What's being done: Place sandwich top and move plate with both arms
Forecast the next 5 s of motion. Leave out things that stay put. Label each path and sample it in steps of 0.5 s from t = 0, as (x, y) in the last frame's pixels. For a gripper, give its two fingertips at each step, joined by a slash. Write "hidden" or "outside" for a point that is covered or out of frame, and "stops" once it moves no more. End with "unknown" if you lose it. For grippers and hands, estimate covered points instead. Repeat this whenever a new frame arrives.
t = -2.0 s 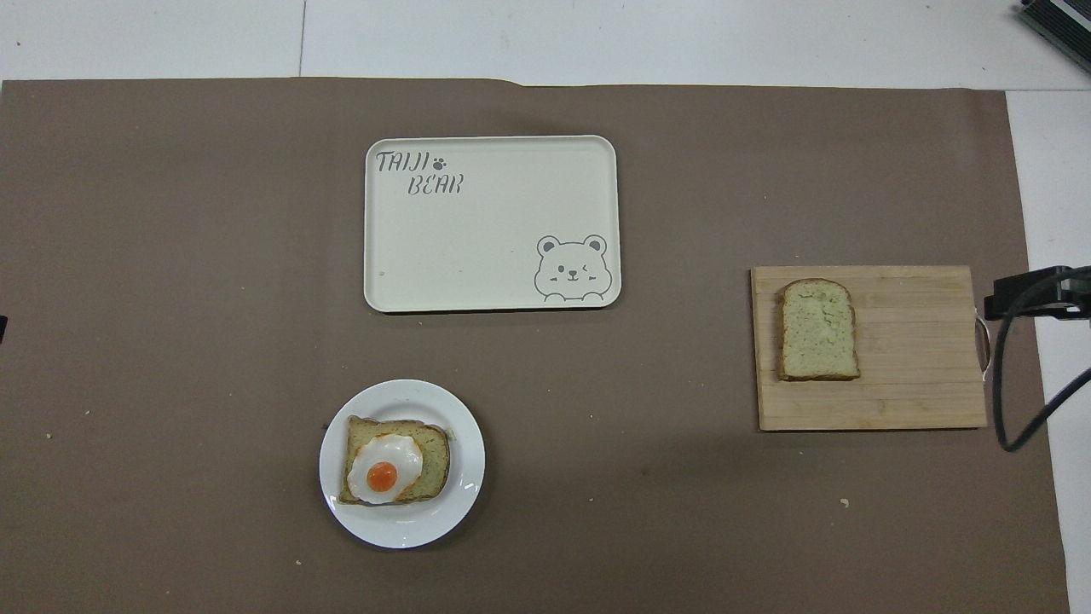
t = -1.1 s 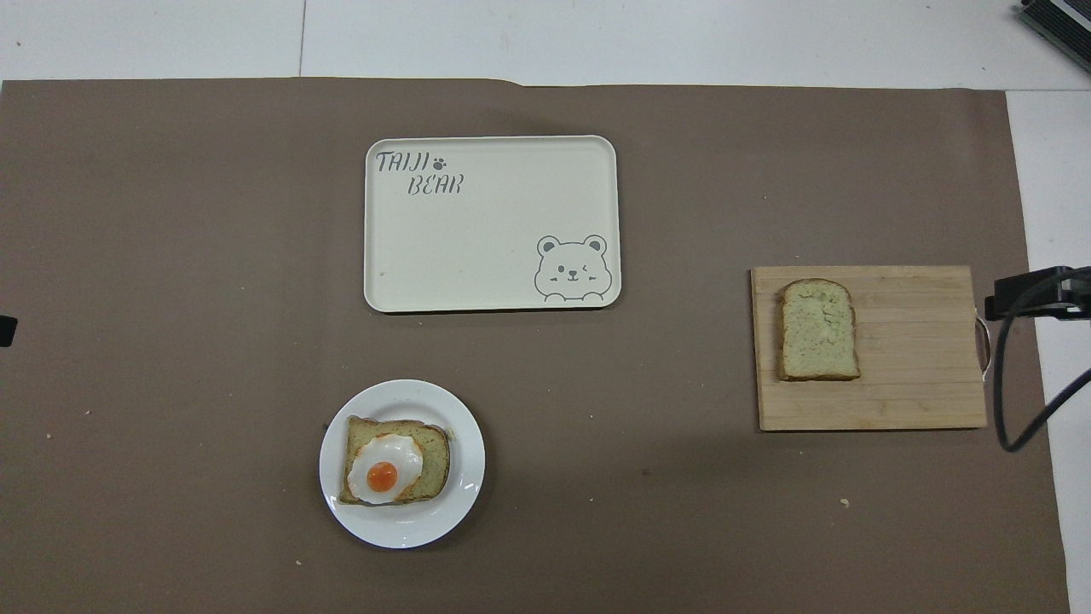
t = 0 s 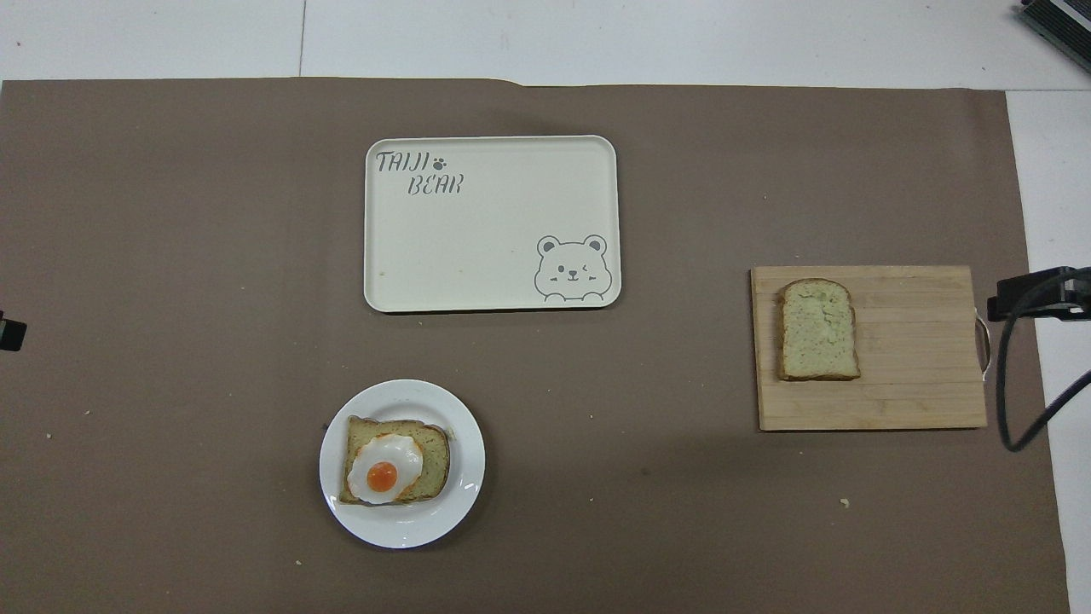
robot's left gripper: (5, 326)/outside (8, 328)/outside (19, 347)/outside stops
robot's right gripper: outside/(997, 309) outside/(997, 309) outside/(997, 309) outside/(997, 309) (1089, 320)/(989, 311) (1037, 303)/(947, 294) (977, 293)/(899, 284) (933, 266)/(866, 256) (904, 286)/(843, 278) (893, 305)/(834, 299) (877, 311)/(820, 305)

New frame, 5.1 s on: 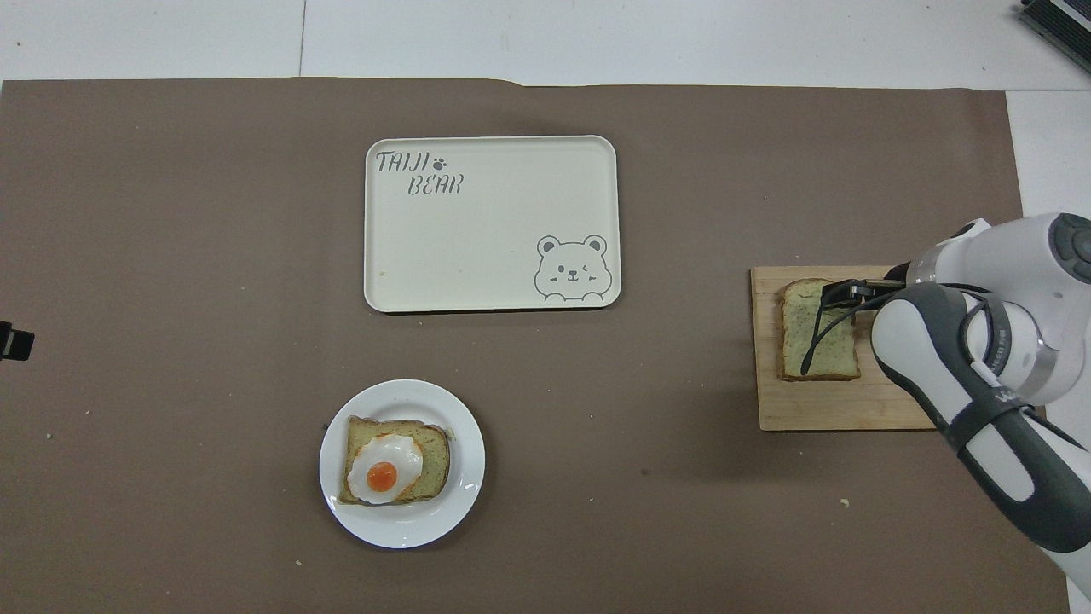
plain bread slice: (818, 329) (822, 329) (818, 329) (820, 326) (831, 318) (846, 325) (834, 352) (754, 378) (595, 401) (442, 428) (394, 466)
robot's right gripper: (876, 311)/(819, 306) (850, 311)/(824, 308) (844, 310)/(835, 309) (844, 307)/(837, 306) (866, 298)/(859, 298) (888, 299)/(881, 299) (862, 339)/(856, 339) (761, 359)/(755, 359) (630, 373)/(623, 372) (488, 401)/(481, 400) (426, 447)/(419, 447)

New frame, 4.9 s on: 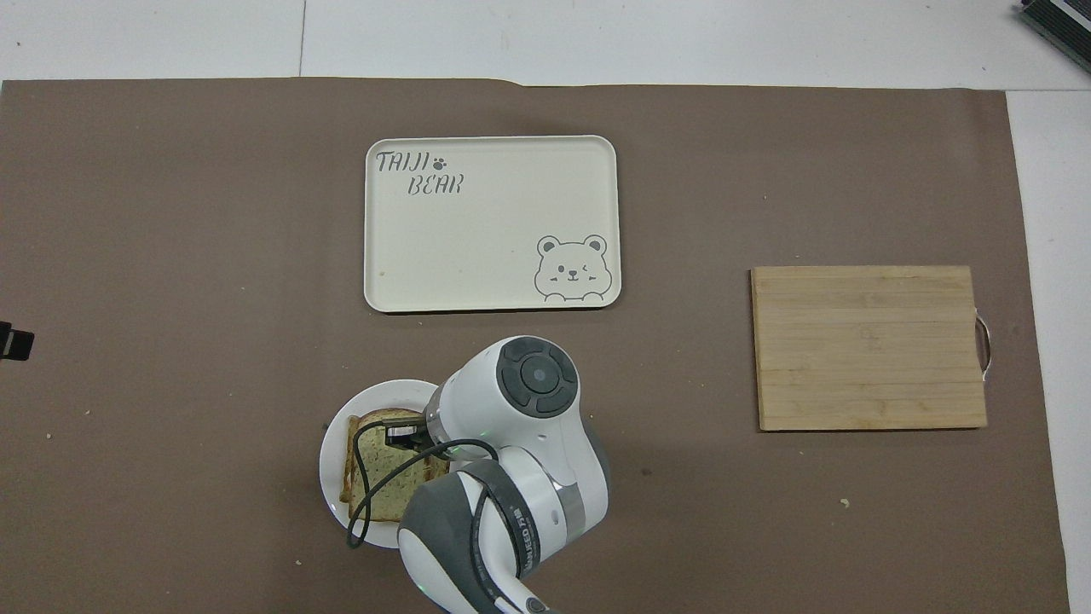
robot's left gripper: (12, 347)/outside (12, 347)/outside (12, 347)/outside (13, 351)/outside (34, 352)/outside (86, 361)/(2, 343) (186, 398)/(134, 382) (281, 435)/(253, 418) (302, 449)/(285, 435) (324, 456)/(317, 450) (330, 464)/(329, 463)
robot's right gripper: (428, 442)/(421, 442) (430, 440)/(423, 440) (428, 435)/(421, 435) (440, 440)/(421, 441) (468, 422)/(404, 431) (508, 375)/(444, 383) (627, 374)/(559, 377) (708, 401)/(638, 397) (793, 407)/(724, 390) (863, 399)/(793, 377) (929, 380)/(854, 358)

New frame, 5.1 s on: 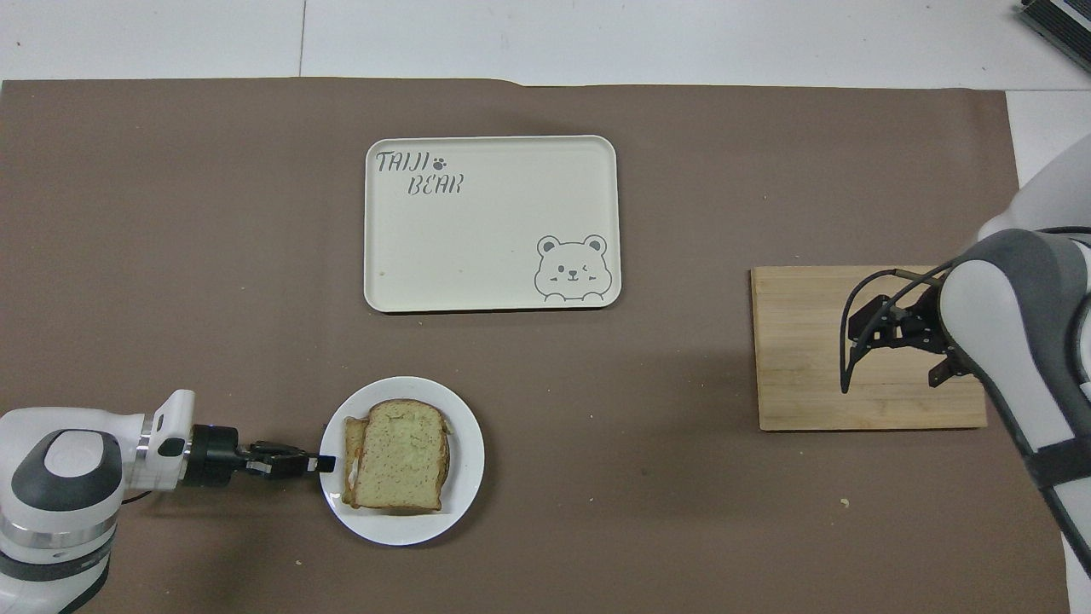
plain bread slice: (401, 455) (404, 458) (411, 352) (485, 242) (497, 205) stops
round white plate: (402, 460) (406, 461) (413, 357) (481, 251) (492, 214) stops
bread slice with fried egg: (394, 460) (397, 461) (404, 357) (471, 254) (483, 219) stops
robot's left gripper: (331, 464)/(330, 463) (332, 464)/(331, 464) (326, 368)/(325, 368) (419, 267)/(418, 268) (422, 216)/(421, 217) (426, 234)/(425, 235) (420, 221)/(406, 229) (369, 212)/(326, 210) (228, 213)/(159, 196) (117, 247)/(25, 220) (68, 284)/outside
robot's right gripper: (932, 376)/(857, 354) (956, 338)/(876, 315) (989, 304)/(905, 281) (1035, 264)/(943, 245) outside/(1007, 238) outside/(1012, 279) outside/(1004, 282) outside/(1010, 281) outside/(1000, 292) stops

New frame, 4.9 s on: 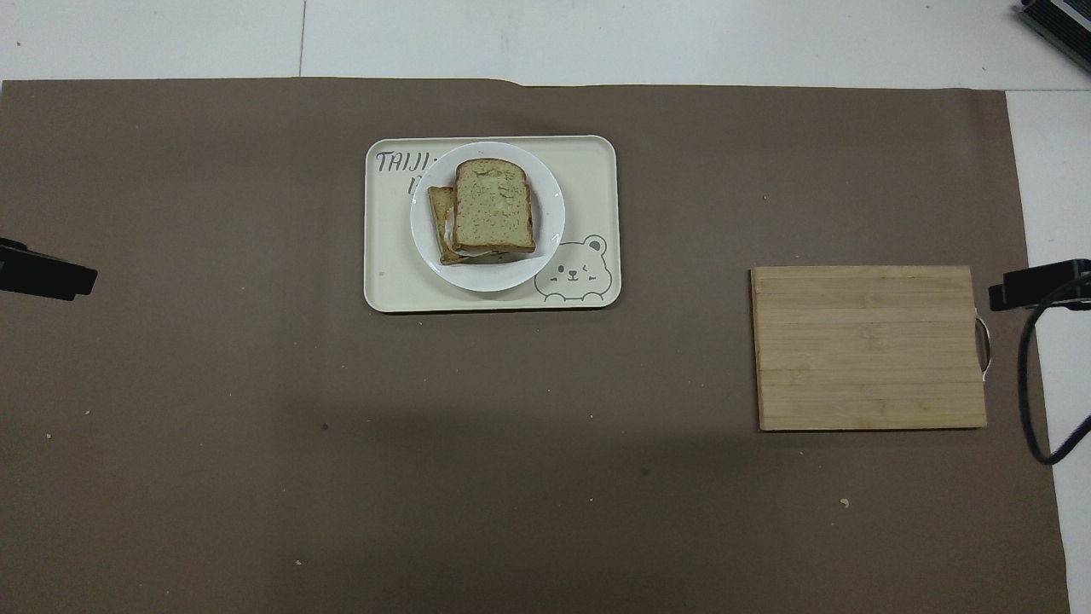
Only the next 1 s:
robot's left gripper: (75, 282)/outside (54, 292)/outside (56, 294)/outside

